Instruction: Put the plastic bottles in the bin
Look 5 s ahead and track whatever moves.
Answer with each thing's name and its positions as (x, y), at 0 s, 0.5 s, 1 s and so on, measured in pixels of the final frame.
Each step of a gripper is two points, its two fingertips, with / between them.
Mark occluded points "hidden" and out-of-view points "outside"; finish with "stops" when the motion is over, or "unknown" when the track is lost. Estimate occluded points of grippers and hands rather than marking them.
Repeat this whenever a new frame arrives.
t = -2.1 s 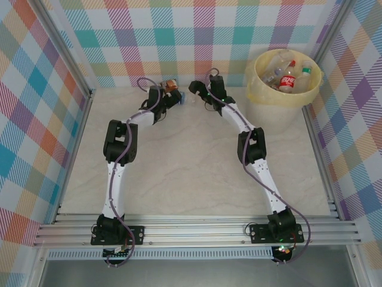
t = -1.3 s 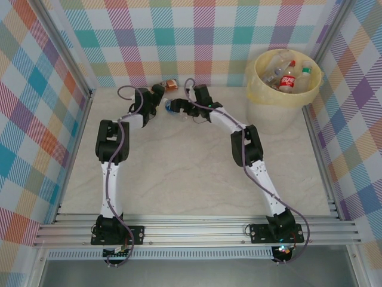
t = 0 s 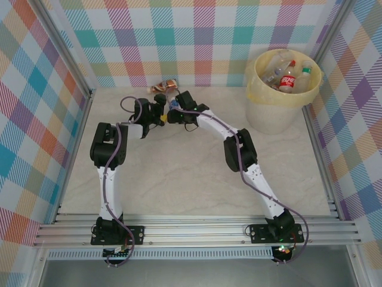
clear bottle with blue label: (175, 109) (233, 85) (290, 62) (291, 76) (286, 85) stops
brown coffee bottle: (164, 86) (164, 86) (164, 86) (164, 86) (164, 86) (164, 86) (164, 86) (166, 87) (169, 87) (174, 90) (180, 93)
robot's left gripper: (167, 114)/(168, 99) (153, 110)/(161, 94) (147, 123)/(158, 107) (145, 124)/(156, 109) (145, 122)/(158, 109) (147, 102)/(163, 92) (146, 95)/(159, 85) (141, 89)/(152, 79) (147, 86)/(156, 76) (159, 93)/(167, 85) (166, 93)/(182, 91)
robot's right gripper: (170, 118)/(181, 118) (205, 79)/(218, 77) (282, 68)/(296, 72) (288, 66)/(306, 75) (268, 63)/(288, 70) (217, 63)/(236, 61) (191, 79)/(205, 84) (186, 80)/(198, 85) (183, 85)/(195, 90) (185, 88)/(197, 93) (189, 85)/(202, 93)

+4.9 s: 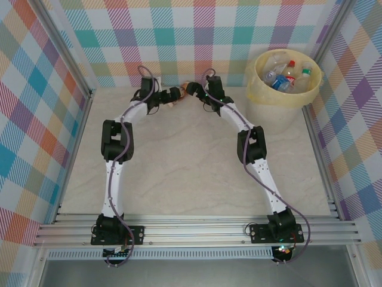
brown coffee bottle: (180, 93) (179, 94) (178, 95) (178, 96) (176, 107) (189, 99) (202, 103) (206, 104) (252, 79) (273, 77) (285, 81)
robot's left gripper: (165, 98)/(179, 93) (171, 100)/(186, 102) (174, 107)/(185, 109) (172, 109)/(179, 110) (170, 124)/(176, 125) (186, 116)/(190, 116) (200, 121)/(202, 122) (201, 122)/(203, 123) (193, 113)/(202, 117) (188, 112)/(200, 116) (186, 115)/(199, 118)
robot's right gripper: (188, 88)/(201, 94) (193, 86)/(206, 94) (193, 83)/(206, 91) (194, 86)/(207, 94) (190, 85)/(204, 93) (197, 93)/(208, 100) (198, 92)/(207, 98) (202, 91)/(207, 95) (246, 69)/(253, 73) (296, 47)/(309, 52) (284, 65)/(298, 72)

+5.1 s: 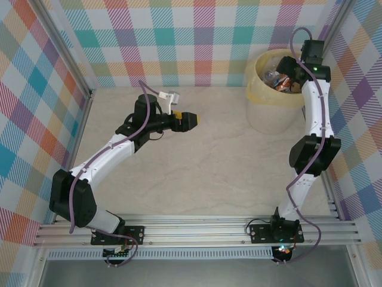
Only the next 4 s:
brown coffee bottle: (287, 82) (289, 83) (293, 86) stops
robot's left gripper: (185, 116)/(199, 118) (183, 115)/(197, 117) (180, 116)/(195, 118) (176, 118)/(192, 119) (175, 118)/(191, 119) (165, 119)/(182, 117) (115, 123)/(137, 113) (89, 146)/(109, 132) (100, 149)/(119, 139)
robot's right gripper: (284, 67)/(299, 74) (296, 66)/(317, 74) (294, 75)/(315, 81) (296, 77)/(312, 81) (298, 79)/(309, 82) (297, 78)/(312, 81) (291, 88)/(314, 95) (282, 120)/(300, 132) (271, 140)/(288, 150)

